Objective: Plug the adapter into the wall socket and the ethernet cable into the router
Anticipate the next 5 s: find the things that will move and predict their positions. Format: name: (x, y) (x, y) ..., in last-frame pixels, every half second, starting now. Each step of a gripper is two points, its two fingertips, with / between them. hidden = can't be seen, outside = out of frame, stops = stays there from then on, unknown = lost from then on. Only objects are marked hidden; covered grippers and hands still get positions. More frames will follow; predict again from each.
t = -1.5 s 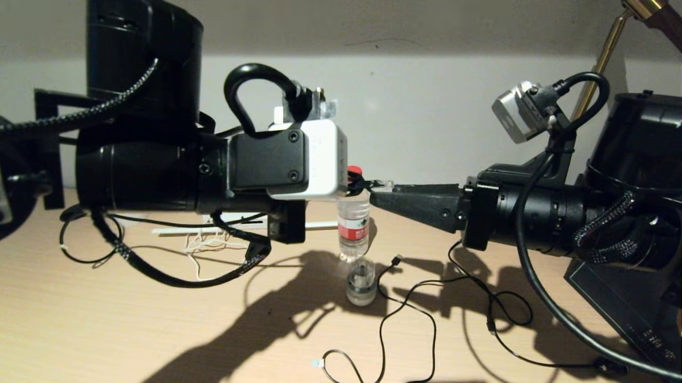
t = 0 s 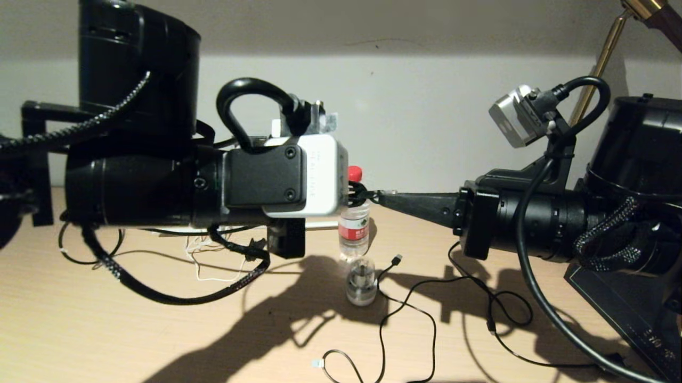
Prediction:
black ethernet cable: (192, 229) (197, 233) (203, 237) (208, 240) (216, 233) (226, 222) (236, 209) (245, 200) (250, 206) (247, 209) (241, 211)
robot's left gripper: (365, 195)/(365, 197) (367, 201)/(367, 205) (358, 171)/(358, 231) (364, 97)/(376, 193) (350, 119)/(357, 242) (374, 104)/(385, 243) (457, 110)/(457, 250) (437, 68)/(447, 212) (432, 54)/(443, 208) (418, 54)/(430, 201) (400, 70)/(414, 199)
robot's right gripper: (386, 194)/(388, 193) (387, 193)/(388, 192) (391, 196)/(393, 195) (403, 175)/(404, 176) (417, 160)/(418, 162) (431, 144)/(431, 148) (448, 127)/(446, 133) (468, 121)/(464, 129) (476, 126)/(473, 134) (473, 131)/(470, 139) (446, 132)/(443, 140)

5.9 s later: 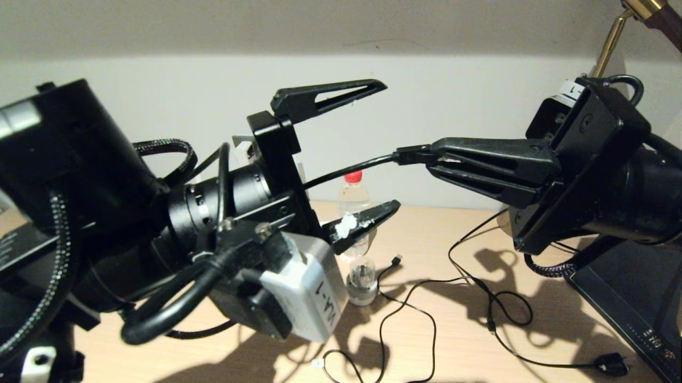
black ethernet cable: (229, 213) (227, 210) (225, 209) (225, 214) (214, 238) (191, 275) (182, 278) (183, 254) (185, 224) (191, 202) (204, 195)
robot's left gripper: (386, 90)/(395, 201) (390, 108)/(396, 192) (398, 146)/(398, 152) (402, 155)/(403, 160) (390, 181)/(391, 187) (351, 234)/(354, 239) (341, 236)/(344, 240) (320, 196)/(322, 201) (301, 139)/(303, 145) (337, 127)/(339, 133) (365, 128)/(366, 134)
robot's right gripper: (438, 148)/(435, 155) (436, 150)/(434, 158) (427, 159)/(425, 166) (422, 161)/(419, 174) (440, 136)/(423, 203) (480, 191)/(489, 217) (517, 214)/(542, 222) (422, 165)/(440, 228) (355, 108)/(383, 216) (377, 79)/(394, 193) (411, 58)/(413, 179)

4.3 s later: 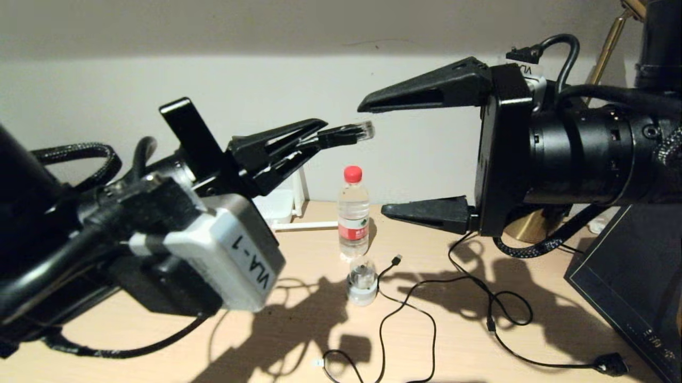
black ethernet cable: (186, 204) (200, 198) (208, 194) (208, 194) (208, 194) (208, 195) (211, 200) (215, 201) (219, 202) (218, 200) (215, 198)
robot's left gripper: (324, 127)/(326, 133) (358, 134)/(359, 140) (372, 126)/(373, 132) (374, 128)/(375, 133) (374, 126)/(375, 132) (375, 127)/(376, 133) (384, 97)/(393, 156) (389, 71)/(402, 173) (386, 60)/(401, 174) (390, 95)/(398, 151) (397, 123)/(397, 130)
robot's right gripper: (362, 100)/(386, 206) (411, 57)/(413, 177) (402, 59)/(406, 185) (402, 73)/(405, 183) (403, 136)/(403, 141) (403, 136)/(403, 142) (406, 134)/(406, 140) (421, 124)/(421, 131) (424, 124)/(424, 131) (424, 131)/(424, 137) (423, 134)/(423, 141)

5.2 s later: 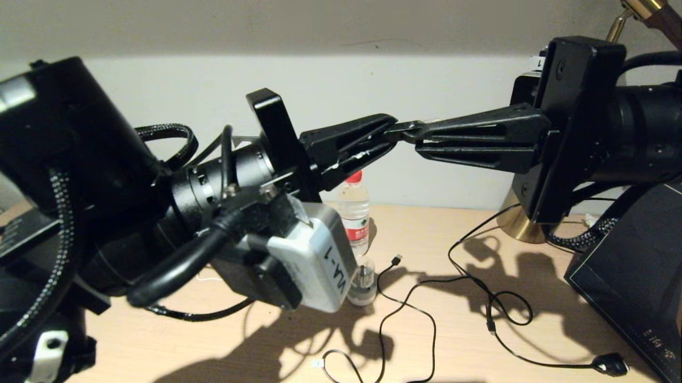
black ethernet cable: (215, 198) (213, 206) (165, 226) (111, 247) (85, 264) (84, 267) (90, 273) (102, 288) (108, 303) (107, 317) (106, 330)
robot's left gripper: (396, 124)/(397, 131) (391, 138)/(391, 145) (335, 170)/(337, 176) (224, 186)/(227, 189) (180, 207)/(183, 209) (179, 221)/(182, 221) (188, 224)/(191, 224) (204, 238)/(207, 238) (211, 257)/(214, 257) (208, 267)/(211, 267) (210, 286)/(213, 285)
robot's right gripper: (422, 136)/(422, 142) (420, 134)/(420, 152) (449, 118)/(445, 197) (531, 233)/(556, 255) (645, 295)/(675, 302) outside outside outside outside outside outside

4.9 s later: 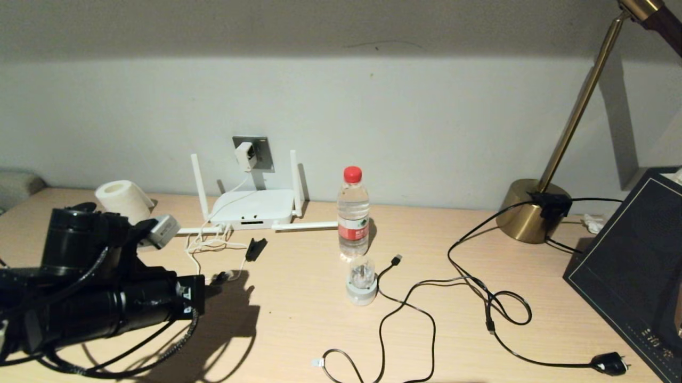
black ethernet cable: (107, 330) (104, 330) (102, 329) (104, 324) (114, 303) (120, 284) (123, 281) (126, 277) (128, 274) stops
robot's left gripper: (209, 287)/(212, 287) (208, 287)/(212, 287) (200, 292)/(203, 292) (201, 284)/(204, 284) (213, 260)/(216, 260) (224, 239)/(227, 238) (230, 237)/(232, 236) (233, 237)/(235, 236) stops

